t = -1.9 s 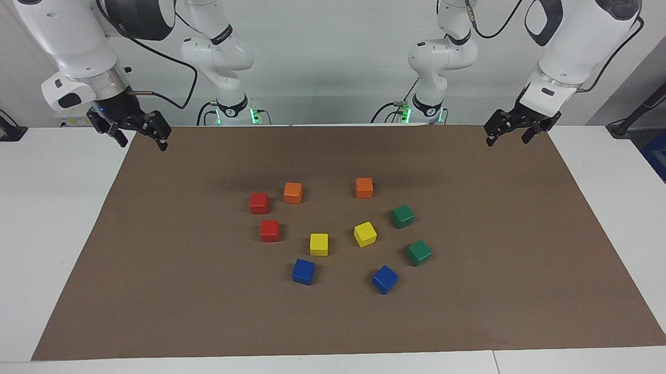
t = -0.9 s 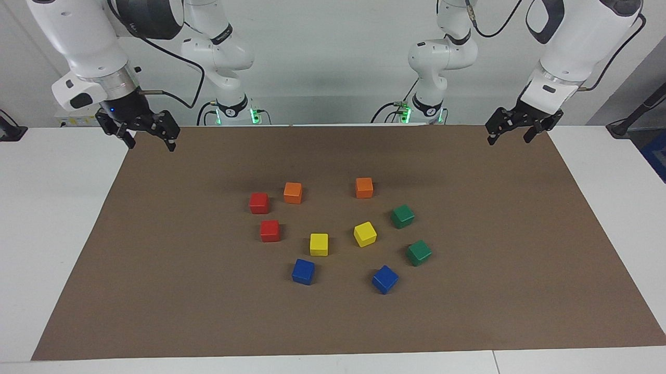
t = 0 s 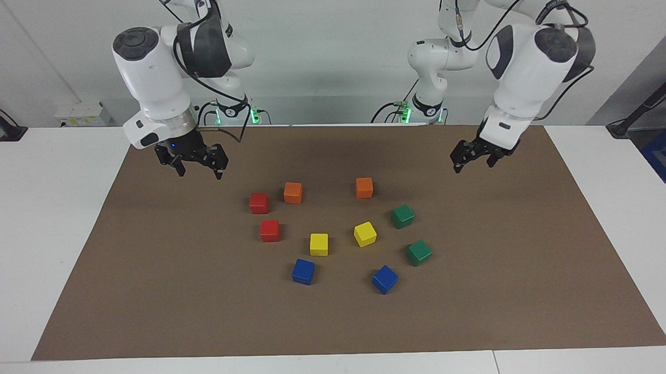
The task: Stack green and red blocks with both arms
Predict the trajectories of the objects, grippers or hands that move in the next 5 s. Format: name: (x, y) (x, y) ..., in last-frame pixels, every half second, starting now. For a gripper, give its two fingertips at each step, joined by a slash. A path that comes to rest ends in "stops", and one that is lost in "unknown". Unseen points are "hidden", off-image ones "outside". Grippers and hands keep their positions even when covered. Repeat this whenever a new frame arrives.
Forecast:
red block: (259, 204) (259, 204) (259, 204) (259, 204) (259, 204) (259, 204) (259, 204) (259, 204) (259, 204) (254, 207) (234, 212)
green block: (403, 216) (403, 216) (403, 216) (403, 216) (403, 216) (403, 216) (403, 217) (443, 216) (493, 218) (495, 225) (494, 228)
robot's left gripper: (438, 188)/(467, 181) (415, 207)/(441, 197) (400, 215)/(425, 205) (393, 219)/(417, 208) (394, 222)/(416, 210) (394, 226)/(416, 214) (396, 225)/(413, 216) (431, 222)/(446, 217) (488, 222)/(504, 219) (488, 230)/(504, 228) (485, 232)/(501, 229)
robot's right gripper: (192, 182)/(226, 184) (220, 190)/(253, 190) (228, 196)/(258, 196) (237, 198)/(266, 197) (238, 201)/(267, 200) (239, 203)/(268, 203) (247, 205)/(274, 204) (249, 204)/(276, 203) (249, 204)/(274, 203) (253, 205)/(269, 205) (209, 215)/(226, 215)

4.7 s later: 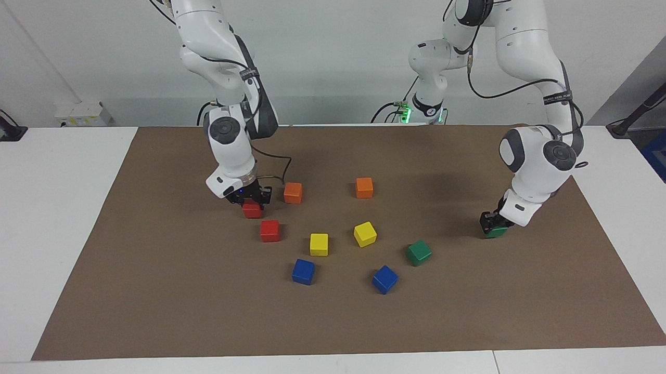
red block: (252, 208) (222, 215) (192, 222) stops
robot's left gripper: (487, 231)/(503, 229) (484, 232)/(500, 230) (485, 233)/(501, 230) (487, 235)/(514, 230) (461, 242)/(484, 230) (420, 255)/(442, 240) (417, 260)/(440, 245) (412, 262)/(435, 248) (409, 262)/(432, 248) (408, 261)/(431, 248) (414, 256)/(427, 248)
robot's right gripper: (244, 208)/(260, 209) (191, 217)/(208, 217) (181, 222)/(198, 222) (183, 223)/(200, 222) (184, 222)/(201, 221) (184, 222)/(201, 221) (185, 222)/(202, 221) (176, 222)/(205, 220) (174, 217)/(207, 214) (184, 211)/(218, 210) (190, 210)/(224, 208)

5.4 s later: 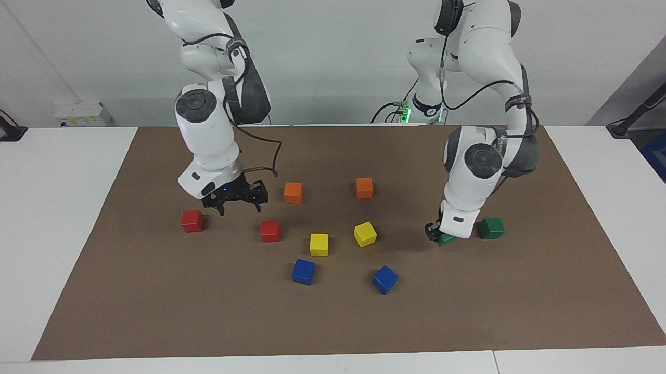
red block: (271, 231) (271, 231) (271, 231) (271, 231) (271, 231) (271, 231) (268, 230) (237, 221) (207, 209) (185, 202) (181, 205)
green block: (444, 234) (493, 211) (506, 212) (507, 214) (504, 216) (505, 217) (503, 219) stops
robot's left gripper: (438, 239)/(452, 231) (482, 217)/(499, 214) (499, 216)/(516, 214) (496, 219)/(512, 217) (492, 220)/(508, 219) (494, 221)/(510, 220) (493, 222)/(508, 221) (491, 223)/(507, 222) (491, 223)/(506, 222) (487, 223)/(509, 222) (492, 216)/(520, 214)
robot's right gripper: (225, 213)/(259, 211) (250, 223)/(282, 220) (250, 230)/(281, 229) (250, 231)/(280, 231) (254, 232)/(283, 231) (254, 232)/(283, 232) (261, 233)/(277, 233) (236, 225)/(254, 226) (198, 204)/(216, 205) (175, 202)/(193, 203) (176, 207)/(193, 207)

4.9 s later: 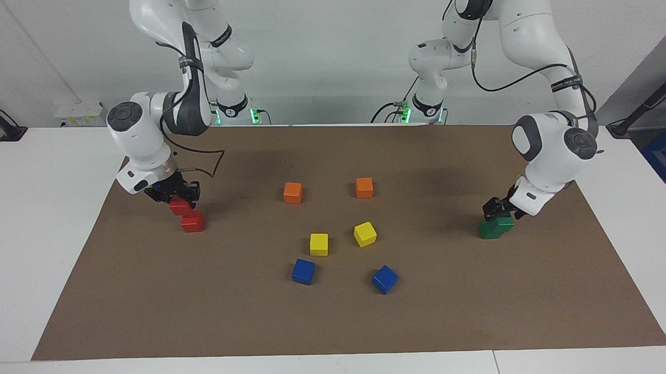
robot's left gripper: (489, 219)/(516, 217) (505, 191)/(535, 189) (507, 165)/(539, 163) (502, 162)/(534, 160) (498, 158)/(530, 156) (494, 157)/(526, 155) (494, 157)/(525, 155) (496, 151)/(528, 148) stops
robot's right gripper: (175, 206)/(192, 206) (177, 210)/(195, 209) (177, 214)/(195, 213) (179, 214)/(196, 213) (179, 214)/(197, 213) (179, 214)/(197, 213) (179, 214)/(197, 213) (179, 214)/(196, 213) (177, 214)/(198, 213) (171, 213)/(201, 211) (159, 201)/(193, 200)

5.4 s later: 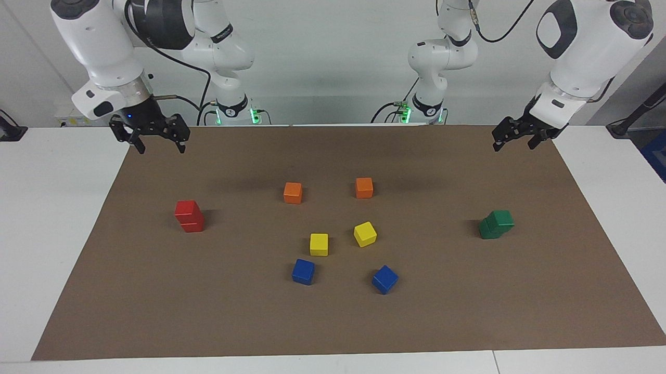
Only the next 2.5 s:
robot's right gripper: (144, 151)/(181, 151) (139, 136)/(177, 135) stops

